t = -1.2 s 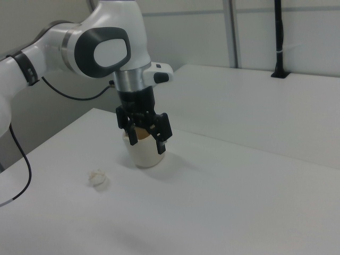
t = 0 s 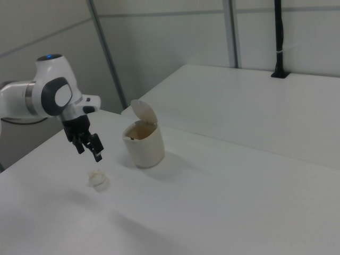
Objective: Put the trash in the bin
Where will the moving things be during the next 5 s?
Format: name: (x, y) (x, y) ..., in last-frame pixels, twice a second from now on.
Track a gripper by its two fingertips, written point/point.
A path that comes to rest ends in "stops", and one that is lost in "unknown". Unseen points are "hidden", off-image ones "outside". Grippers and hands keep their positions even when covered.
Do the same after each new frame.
crumpled white paper: (97, 178) (97, 178) (97, 178) (99, 177) (102, 174) (105, 172) (116, 142) (127, 113) hidden hidden hidden
gripper: (100, 160)/(83, 153) (99, 179)/(87, 173) (103, 183)/(91, 177) (94, 181)/(83, 176) (98, 182)/(91, 178) (102, 177)/(101, 176) (100, 143)/(98, 142) (133, 117)/(131, 116) (140, 130)/(137, 127) (135, 131)/(127, 123) (116, 134)/(101, 129)

